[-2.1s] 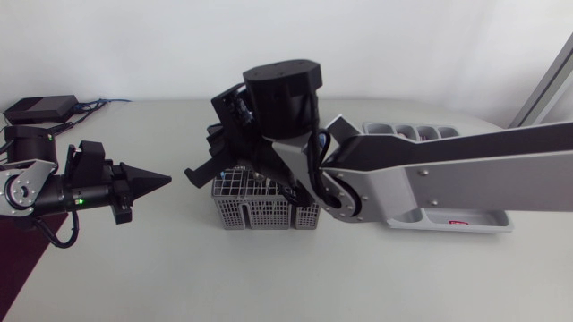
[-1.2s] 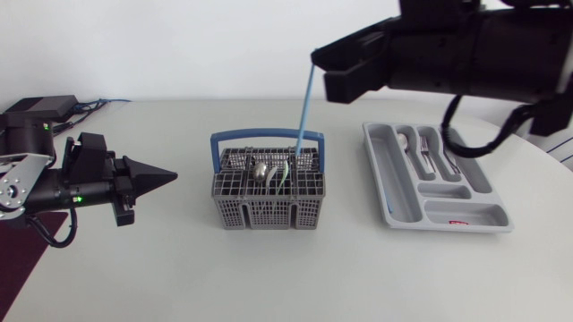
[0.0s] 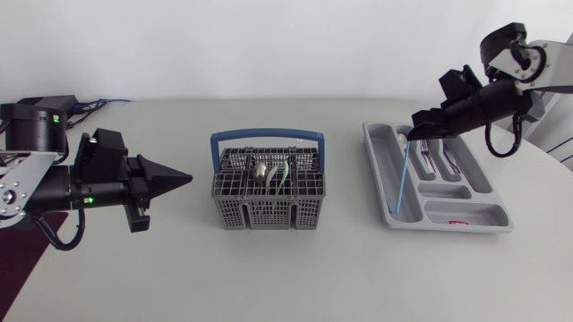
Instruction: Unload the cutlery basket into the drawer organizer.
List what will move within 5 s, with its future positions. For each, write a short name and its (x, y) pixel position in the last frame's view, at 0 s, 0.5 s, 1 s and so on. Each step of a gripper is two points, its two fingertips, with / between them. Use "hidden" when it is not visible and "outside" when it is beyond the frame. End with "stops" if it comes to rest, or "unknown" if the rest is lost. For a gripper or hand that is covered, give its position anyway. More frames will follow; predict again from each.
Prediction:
light blue straw: (403, 175) (397, 182) (391, 191) stops
robot's left gripper: (193, 185)/(195, 189) (195, 187)/(197, 191) (195, 185)/(197, 189) (202, 188)/(204, 193) (226, 178)/(229, 183) (254, 163)/(258, 168) (271, 166)/(276, 171) (285, 160)/(289, 165) (244, 154)/(284, 183) (254, 163)/(288, 186) (258, 164)/(284, 182)
robot's right gripper: (408, 140)/(408, 140) (390, 150)/(390, 150) (385, 138)/(399, 138) (370, 137)/(390, 133) (352, 164)/(371, 157) (356, 179)/(376, 173) (361, 187)/(380, 181) stops

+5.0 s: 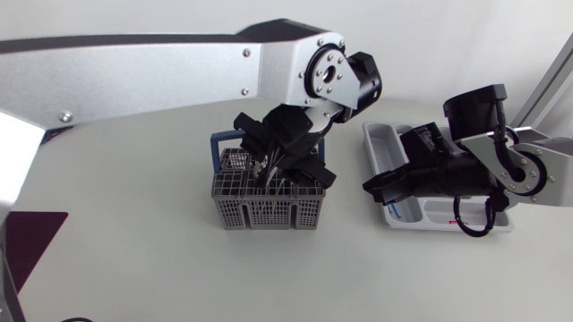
white plastic spoon: (269, 182) (269, 182) (269, 182) (269, 182) (270, 180) (271, 176) hidden hidden (308, 157) (329, 166) (334, 176)
robot's left gripper: (258, 164)/(284, 182) (265, 173)/(284, 188) (264, 173)/(278, 183) (265, 174)/(276, 182) (268, 173)/(275, 178) (266, 172)/(273, 177) (263, 155)/(270, 159) (255, 124)/(265, 128) (284, 141)/(294, 142) (307, 149)/(316, 150) (311, 156)/(320, 157)
robot's right gripper: (362, 188)/(381, 181) (363, 189)/(382, 182) (363, 189)/(382, 182) (370, 199)/(388, 188) (372, 209)/(392, 192) (372, 211)/(392, 194) (371, 211)/(390, 194) (375, 206)/(397, 182) (360, 202)/(385, 164) (324, 196)/(349, 161) (320, 177)/(337, 153)

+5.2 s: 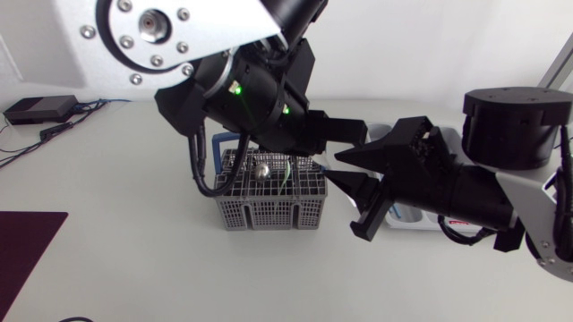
white plastic spoon: (336, 180) (336, 180) (336, 181) (353, 187) (409, 198) (451, 202) (464, 211) (454, 214) (450, 215) stops
robot's left gripper: (311, 158)/(320, 160) (311, 159)/(320, 161) (310, 162)/(319, 163) (280, 131)/(320, 132) (259, 127)/(299, 139) (258, 132)/(294, 148) (263, 150)/(299, 170) (264, 158)/(300, 177) (263, 160)/(298, 180) (261, 167)/(297, 185) (271, 175)/(302, 184)
robot's right gripper: (322, 174)/(334, 157) (323, 173)/(327, 168) (323, 175)/(324, 173) (339, 187)/(340, 184) (397, 204)/(398, 201) (440, 206)/(441, 204) (452, 221)/(452, 219) (447, 215)/(447, 213) (442, 220)/(441, 201) (421, 214)/(424, 186) (406, 234)/(412, 202)

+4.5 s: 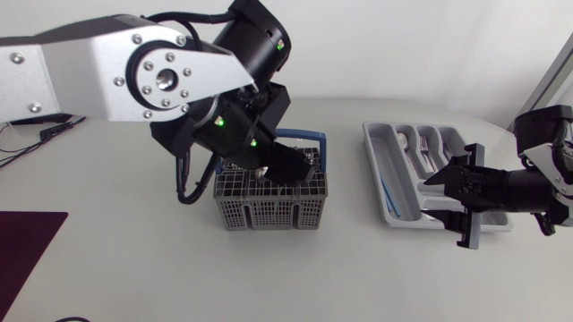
pale green plastic spoon: (286, 180) (286, 180) (286, 180) (283, 176) (281, 172) (282, 156) (299, 162) (320, 192) (338, 216) (342, 223) (362, 217)
robot's left gripper: (261, 167)/(297, 185) (271, 175)/(302, 184) (274, 170)/(296, 174) (282, 173)/(292, 175) (289, 162)/(296, 163) (289, 142)/(298, 143) (305, 141)/(313, 144) (326, 187)/(331, 191) (345, 208)/(351, 214) (346, 209)/(352, 216) (283, 135)/(320, 150)
robot's right gripper: (421, 214)/(424, 186) (406, 234)/(412, 202) (402, 241)/(408, 207) (402, 244)/(408, 211) (401, 246)/(407, 212) (398, 243)/(406, 208) (383, 221)/(392, 179) (347, 234)/(347, 189) (330, 240)/(326, 209) (333, 237)/(332, 234) (356, 229)/(356, 229)

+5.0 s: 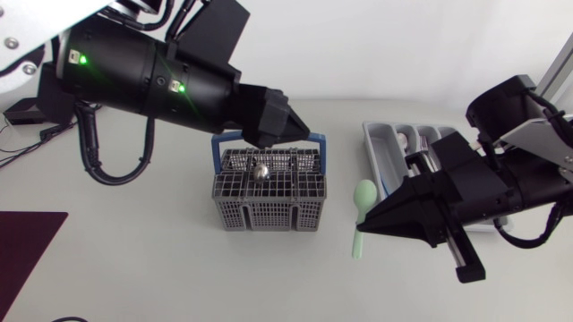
pale green plastic spoon: (362, 217) (422, 205) (450, 213) stops
robot's left gripper: (283, 135)/(320, 150) (239, 135)/(278, 151) (235, 140)/(272, 158) (234, 143)/(270, 163) (233, 147)/(268, 170) (236, 163)/(270, 191) (220, 181)/(251, 211) (221, 182)/(249, 213) (234, 188)/(258, 219) (233, 185)/(256, 213) (232, 187)/(255, 215)
robot's right gripper: (356, 229)/(356, 229) (419, 210)/(419, 210) (451, 212)/(451, 212) (459, 218)/(459, 218) (460, 219)/(463, 199) (442, 216)/(451, 183) (372, 190)/(386, 156) (318, 190)/(336, 167) (277, 182)/(299, 166) (258, 187)/(280, 175) (248, 173)/(270, 162)

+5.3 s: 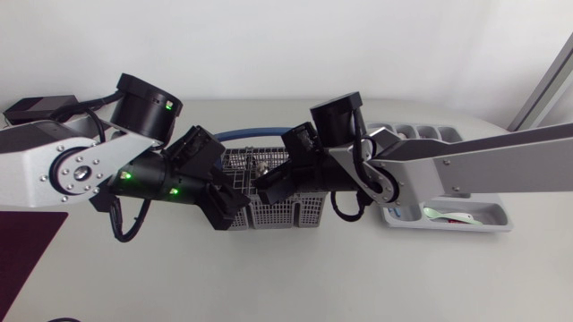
robot's left gripper: (232, 188)/(254, 216) (228, 194)/(250, 222) (228, 191)/(250, 220) (227, 188)/(250, 217) (227, 190)/(250, 219) (227, 189)/(250, 218) (229, 168)/(256, 198) (235, 166)/(261, 198) (237, 165)/(263, 198) stops
robot's right gripper: (252, 185)/(274, 173) (245, 179)/(268, 167) (248, 180)/(270, 168) (250, 178)/(258, 173) (247, 184)/(249, 182) (255, 170)/(255, 170) (267, 174)/(282, 159) (291, 217)/(305, 194) (291, 218)/(305, 195) (287, 221)/(300, 197) (288, 226)/(301, 203)

